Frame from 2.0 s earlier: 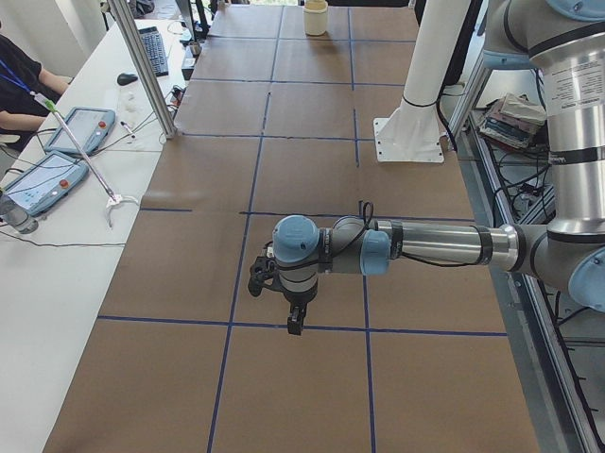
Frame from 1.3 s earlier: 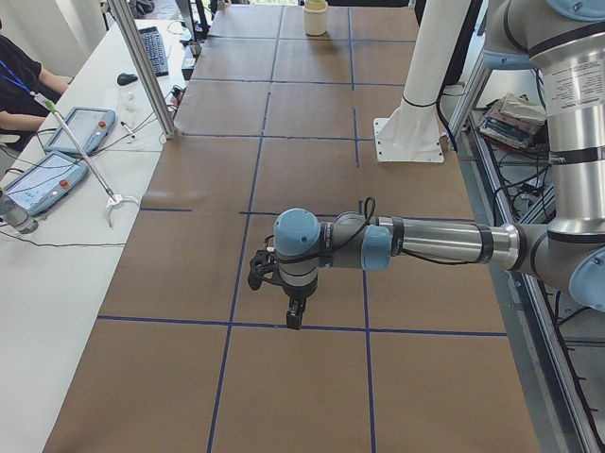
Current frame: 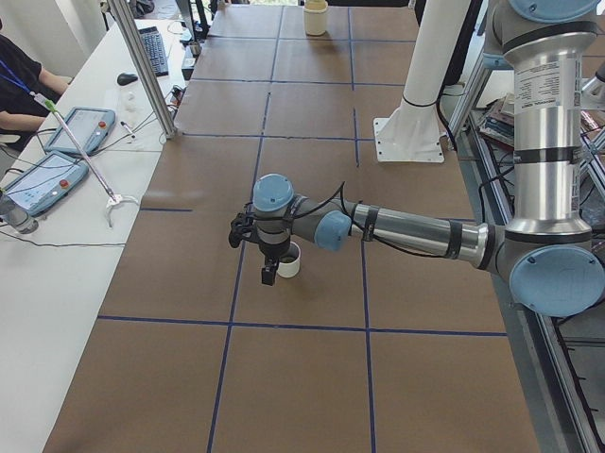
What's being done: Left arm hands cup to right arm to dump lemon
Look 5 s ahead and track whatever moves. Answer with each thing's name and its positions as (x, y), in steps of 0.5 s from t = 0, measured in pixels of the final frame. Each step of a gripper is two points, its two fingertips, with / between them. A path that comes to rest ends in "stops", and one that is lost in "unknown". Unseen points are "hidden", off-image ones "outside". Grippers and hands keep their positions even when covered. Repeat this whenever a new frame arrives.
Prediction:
white mug: (287, 260) (287, 260) (287, 260) (287, 261) (285, 262) (275, 248) (263, 230) (258, 206) (256, 177) (255, 147) (262, 129)
robot's left gripper: (271, 282)/(279, 254) (273, 282)/(279, 256) (278, 281)/(284, 256) (280, 278)/(284, 259) (281, 271)/(283, 263) (281, 263)/(281, 262) (265, 244)/(265, 243) (250, 199)/(250, 199) (254, 164)/(254, 163) (262, 144)/(262, 143) (269, 130)/(269, 129)
robot's right gripper: (304, 9)/(302, 1) (304, 9)/(302, 1) (303, 9)/(302, 1) (304, 9)/(302, 1) (304, 9)/(302, 1) (302, 8)/(300, 0) (293, 12)/(288, 4) (283, 25)/(272, 18) (283, 43)/(269, 37) (282, 60)/(266, 54) (285, 76)/(268, 68)

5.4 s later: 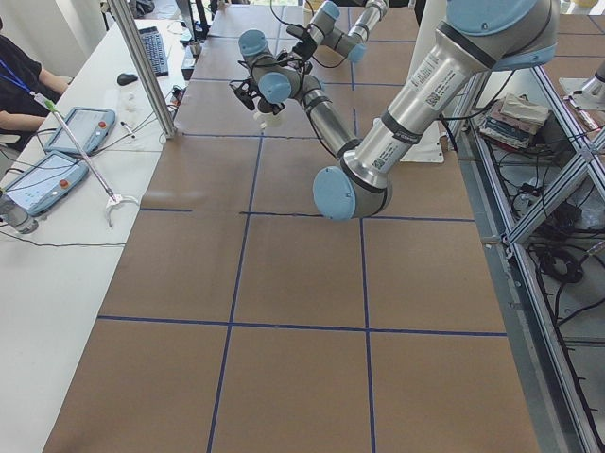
white mug: (269, 116) (276, 101) (280, 96) (283, 92) (285, 89) (284, 84) (282, 76) (277, 65) (264, 48) (280, 31) (298, 14)
robot's left gripper: (277, 113)/(276, 113) (283, 98)/(282, 98) (286, 91)/(286, 91) (290, 89)/(289, 89) (292, 86)/(291, 85) (294, 84)/(292, 83) (292, 90)/(279, 75) (280, 148)/(272, 128) (261, 196)/(265, 175) (252, 221)/(259, 199) (253, 223)/(259, 200)
robot's right gripper: (290, 86)/(275, 76) (294, 90)/(278, 80) (295, 91)/(279, 81) (295, 91)/(279, 81) (295, 91)/(279, 81) (293, 91)/(279, 82) (294, 92)/(280, 82) (284, 84)/(271, 74) (269, 60)/(261, 50) (278, 34)/(272, 25) (299, 13)/(294, 6)

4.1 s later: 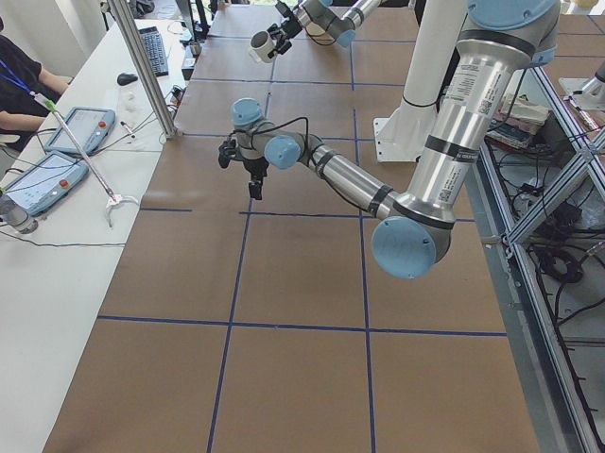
white mug: (263, 46) (282, 29) (300, 12) (312, 3) (315, 3) (316, 2) (316, 1) (316, 0) hidden hidden hidden
robot's left gripper: (259, 200)/(264, 179) (252, 222)/(259, 200) (253, 223)/(259, 200) (253, 220)/(258, 198) (254, 218)/(259, 196) (254, 218)/(259, 195) (254, 217)/(259, 195) (254, 216)/(259, 193) (256, 211)/(261, 189) stops
robot's right gripper: (269, 57)/(261, 47) (280, 31)/(274, 22) (300, 12)/(296, 6) (316, 8)/(313, 6) (320, 0)/(319, 7) outside/(319, 5) outside/(318, 0) outside outside stops

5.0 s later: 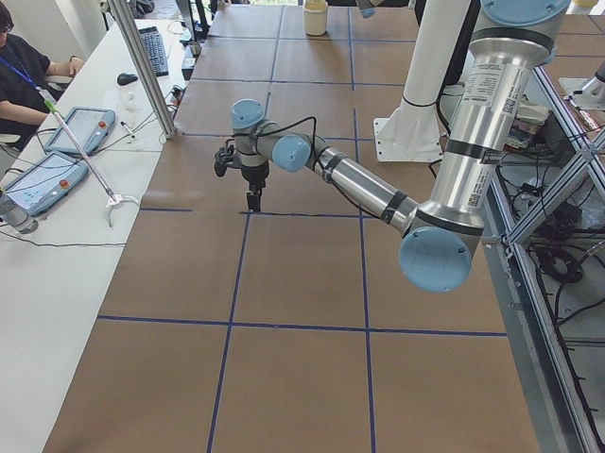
white mug: hidden hidden hidden hidden hidden (274, 1) hidden hidden hidden hidden (272, 108)
robot's left gripper: (258, 211)/(262, 189) (258, 212)/(263, 189) (258, 212)/(262, 190) (258, 213)/(263, 190) (258, 213)/(263, 190) (258, 212)/(263, 190) (264, 208)/(271, 187) (264, 194)/(271, 174) (261, 168)/(266, 149) (268, 134)/(267, 115) (272, 118)/(268, 101)
robot's right gripper: outside outside outside outside outside outside (270, 15)/(267, 13) (271, 51)/(262, 42) (269, 91)/(261, 78) (268, 108)/(262, 95) (276, 117)/(270, 104)

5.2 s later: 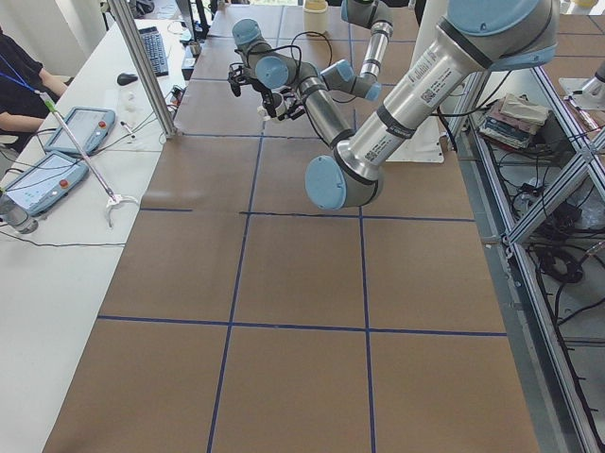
white mug: (272, 108) (274, 109) (275, 111) (276, 111) (276, 111) (276, 111) (275, 112) (269, 117) (250, 135) (232, 154) (248, 186)
robot's left gripper: (274, 117)/(270, 102) (277, 117)/(274, 103) (278, 118)/(274, 104) (280, 120)/(276, 107) (282, 119)/(279, 111) (282, 118)/(280, 113) (281, 116)/(281, 115) (278, 118)/(278, 117) (253, 122)/(252, 121) (236, 156)/(235, 155) (242, 189)/(242, 188)
robot's right gripper: (278, 119)/(271, 105) (280, 120)/(273, 106) (282, 121)/(275, 107) (282, 121)/(276, 107) (282, 121)/(276, 107) (282, 121)/(276, 107) (284, 121)/(276, 106) (284, 121)/(277, 106) (286, 122)/(278, 107) (277, 115)/(270, 100) (255, 107)/(249, 93)

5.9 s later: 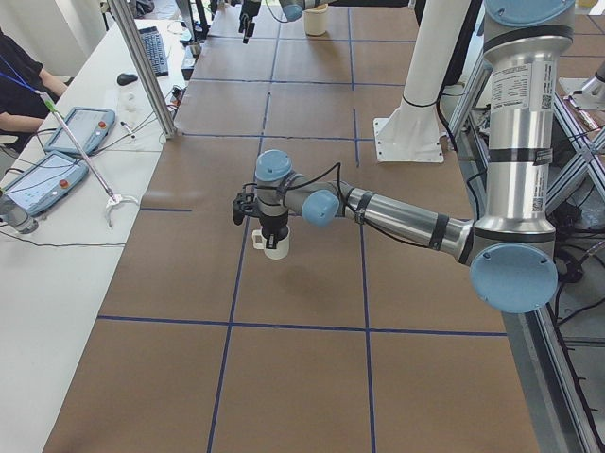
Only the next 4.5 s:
white mug: (274, 243) (278, 247) (282, 252) (286, 256) (287, 258) (287, 259) (287, 260) hidden hidden hidden
robot's left gripper: (274, 247)/(274, 246) (278, 258)/(278, 257) (284, 262)/(284, 261) (285, 261)/(287, 252) (271, 286)/(282, 259) (276, 307)/(285, 276) (281, 311)/(290, 279) (284, 314)/(292, 281) stops
robot's right gripper: (246, 46)/(242, 36) (255, 26)/(252, 16) (261, 22)/(258, 12) (265, 22)/(262, 13) (276, 19)/(272, 9) (293, 8)/(291, 0) (300, 7)/outside stops

